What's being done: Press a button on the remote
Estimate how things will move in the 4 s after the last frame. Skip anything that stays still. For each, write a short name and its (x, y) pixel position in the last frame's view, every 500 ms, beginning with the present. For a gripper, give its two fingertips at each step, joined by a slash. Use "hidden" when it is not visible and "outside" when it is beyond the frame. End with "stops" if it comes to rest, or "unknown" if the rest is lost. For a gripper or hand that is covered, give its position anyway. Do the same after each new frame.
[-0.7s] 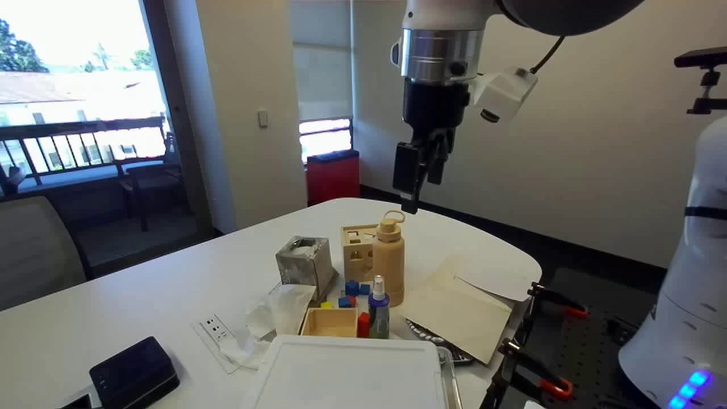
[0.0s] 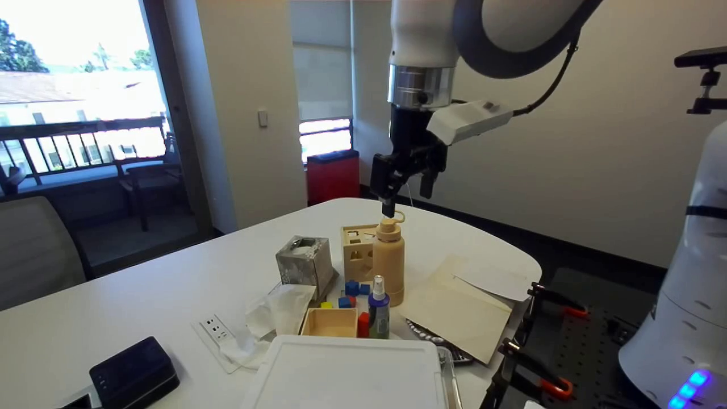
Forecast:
gripper: (421, 197)/(388, 214) (428, 234)/(387, 242) (449, 278)/(407, 277) (444, 317)/(422, 314) (432, 332)/(432, 332) (430, 343)/(430, 343) (427, 347)/(427, 347) stops

